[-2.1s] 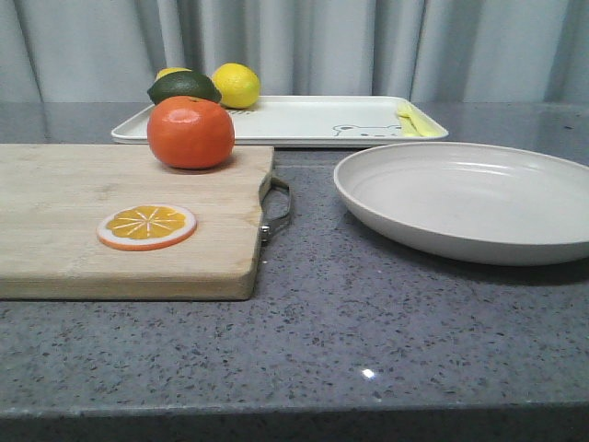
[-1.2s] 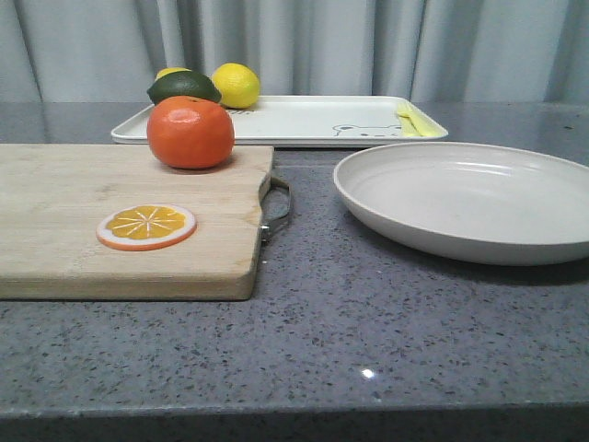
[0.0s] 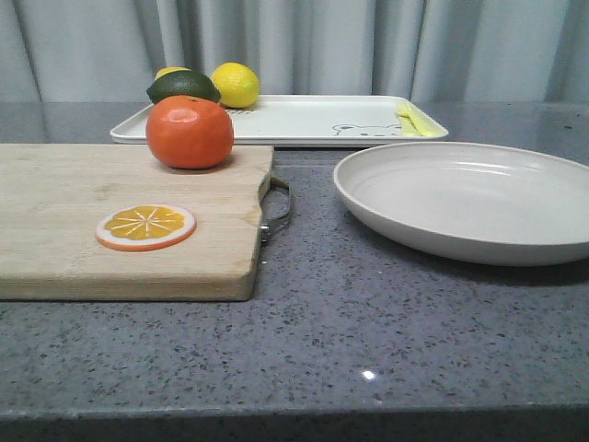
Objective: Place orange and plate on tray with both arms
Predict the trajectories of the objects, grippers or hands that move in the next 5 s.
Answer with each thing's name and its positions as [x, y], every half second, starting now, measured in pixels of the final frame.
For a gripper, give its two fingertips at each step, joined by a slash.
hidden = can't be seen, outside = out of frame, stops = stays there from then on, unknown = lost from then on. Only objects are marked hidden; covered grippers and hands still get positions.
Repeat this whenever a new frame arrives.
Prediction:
whole orange: [190, 133] [190, 133] [190, 133] [190, 133] [190, 133] [190, 133] [190, 133] [195, 133] [255, 88] [327, 92] [406, 142]
robot's left gripper: outside outside outside outside outside [139, 45]/[210, 42] [172, 120]/[240, 119] [179, 125]/[231, 125] [202, 105]/[247, 108] [363, 50]/[422, 46] [430, 144]/[497, 147]

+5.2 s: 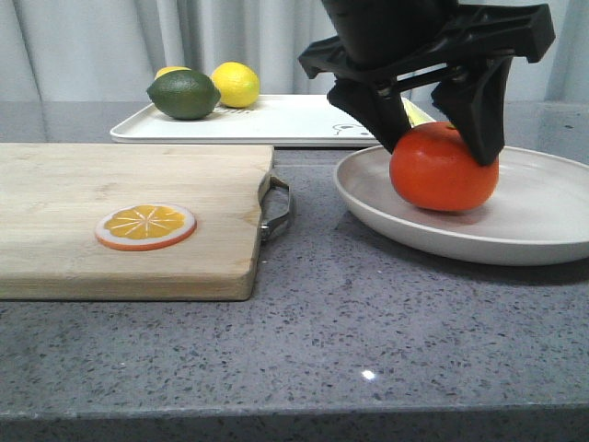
robot's left gripper: [434, 154]/[500, 158] [429, 149]/[513, 153] [441, 88]/[513, 84] [403, 21]/[439, 15] outside outside outside stops

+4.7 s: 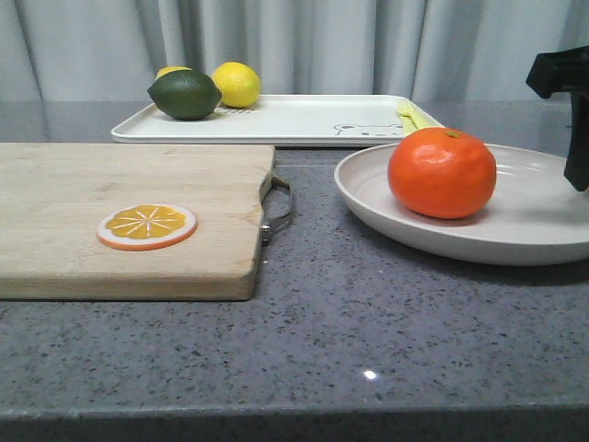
whole orange: [441, 173] [441, 173] [435, 180] [386, 139] [336, 99] [286, 58] [279, 79] [272, 100] stops
round white plate: [484, 201] [484, 201] [480, 210] [433, 164] [385, 118] [338, 73] [327, 90] [318, 110] stops
robot's right gripper: outside [587, 201]/outside outside [587, 166]/outside [488, 90]/[492, 91] [423, 64]/[426, 65] [398, 96]/[401, 97] [392, 103]/[399, 105] [406, 92]/[416, 95] [430, 11]/[430, 11] outside

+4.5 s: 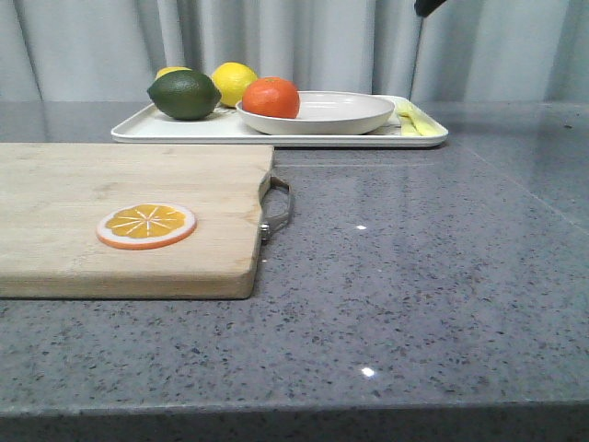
robot's right gripper: [430, 11]/[430, 11] outside outside outside stops

